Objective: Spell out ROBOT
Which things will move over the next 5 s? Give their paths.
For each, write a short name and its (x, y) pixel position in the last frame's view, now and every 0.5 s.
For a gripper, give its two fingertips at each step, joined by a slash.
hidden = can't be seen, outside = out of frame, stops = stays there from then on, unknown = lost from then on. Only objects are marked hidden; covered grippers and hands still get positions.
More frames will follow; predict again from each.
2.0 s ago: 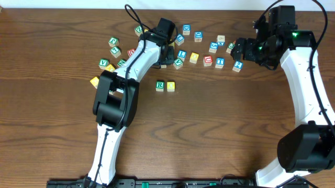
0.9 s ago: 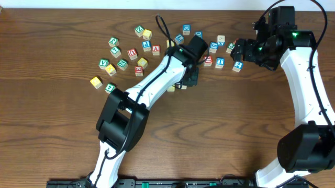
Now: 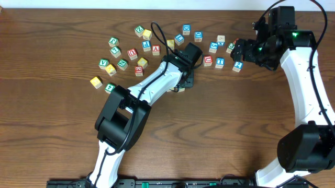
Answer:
yellow O block: hidden hidden (194, 58) (194, 58) (194, 58) (194, 58) (194, 58) (194, 58) hidden hidden (194, 73)
robot's left gripper: (175, 80)/(185, 81) (175, 81)/(184, 81) (172, 65)/(182, 65) (148, 59)/(158, 58) (136, 56)/(146, 55) (122, 57)/(133, 55) (118, 58)/(128, 56) stops
robot's right gripper: (232, 54)/(257, 59) (232, 54)/(257, 59) (232, 54)/(257, 59) (232, 54)/(257, 58) (230, 50)/(252, 54) (192, 44)/(211, 47) (188, 51)/(201, 54) (191, 53)/(201, 56) (192, 57)/(198, 59) (193, 62)/(198, 62) (192, 74)/(197, 74)

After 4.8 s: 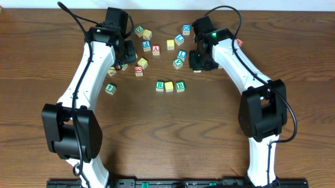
yellow O block: (197, 67) (189, 81) (188, 85) stops
robot's left gripper: (118, 59)/(128, 57) (118, 59)/(128, 57) (118, 59)/(128, 57) (118, 59)/(128, 57) (118, 59)/(128, 57) (117, 56)/(127, 54) (111, 53)/(122, 51) (109, 54)/(120, 52) stops
robot's right gripper: (195, 68)/(200, 68) (187, 82)/(192, 81) (185, 86)/(191, 85) (183, 87)/(193, 86) (183, 83)/(194, 82) (184, 64)/(198, 63) (186, 60)/(200, 60) (198, 50)/(211, 52) (220, 49)/(233, 53) (217, 58)/(229, 61) (217, 61)/(228, 64)

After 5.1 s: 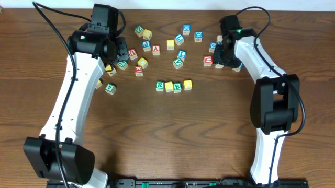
blue T block: (220, 63) (218, 62) (217, 62) (219, 63) (220, 63) (213, 71) (206, 78) (201, 81) (199, 82) stops
robot's left gripper: (108, 54)/(120, 52) (108, 54)/(120, 52) (108, 54)/(120, 52) (108, 54)/(120, 52) (108, 54)/(120, 52) (108, 54)/(120, 52) (108, 54)/(120, 52) (108, 54)/(120, 52) (108, 54)/(120, 52) (111, 56)/(120, 54) (128, 77)/(131, 77)
robot's right gripper: (218, 60)/(229, 63) (218, 57)/(227, 59) (215, 57)/(225, 59) (216, 56)/(226, 58) (217, 60)/(223, 62) (218, 68)/(222, 69) (204, 77)/(208, 77) (196, 80)/(200, 80) (193, 81)/(203, 81) (193, 77)/(204, 77) (206, 72)/(215, 72)

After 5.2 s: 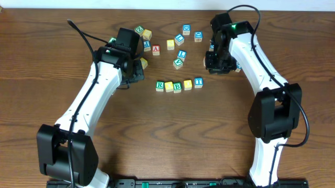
robot's left gripper: (131, 75)/(132, 75) (141, 83)/(142, 83) (146, 85)/(147, 85) (147, 86)/(148, 86) (147, 89)/(148, 89) (149, 87)/(150, 87) (153, 88)/(154, 88) (156, 87)/(157, 87) (161, 86)/(161, 86) (161, 85)/(162, 85) (159, 88)/(160, 88)
robot's right gripper: (212, 72)/(216, 73) (212, 83)/(214, 83) (208, 84)/(210, 85) (207, 84)/(210, 84) (207, 84)/(210, 84) (204, 85)/(206, 85) (204, 85)/(206, 85) (204, 85)/(206, 85) (203, 85)/(206, 85) (201, 86)/(203, 86) (202, 86)/(207, 86)

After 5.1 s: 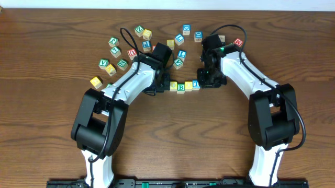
robot's left gripper: (159, 88)/(160, 88) (148, 80)/(149, 80) (129, 68)/(130, 67) (123, 66)/(124, 66) stops
robot's right gripper: (202, 86)/(207, 86) (198, 82)/(200, 82) (175, 90)/(175, 90) (177, 94)/(177, 94) (180, 93)/(180, 93) (179, 92)/(179, 92) (180, 92)/(180, 92) (193, 74)/(193, 74) (194, 70)/(194, 70) (194, 74)/(194, 74) (195, 76)/(195, 76)

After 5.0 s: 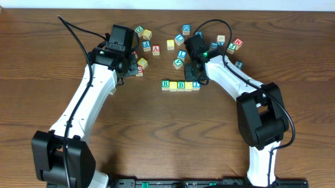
robot's left gripper: (122, 67)/(123, 67) (122, 67)/(123, 67) (122, 67)/(123, 67) (122, 67)/(123, 67) (122, 67)/(123, 67) (122, 67)/(123, 67) (123, 68)/(124, 67) (131, 71)/(132, 71) (137, 76)/(138, 76) (140, 76)/(141, 76) (142, 80)/(143, 79)
robot's right gripper: (195, 76)/(195, 76) (195, 77)/(195, 77) (196, 78)/(196, 78) (196, 78)/(196, 78) (196, 78)/(196, 78) (207, 73)/(207, 73) (211, 78)/(211, 78) (211, 81)/(211, 81) (209, 84)/(209, 84) (207, 86)/(207, 86) (206, 85)/(206, 85)

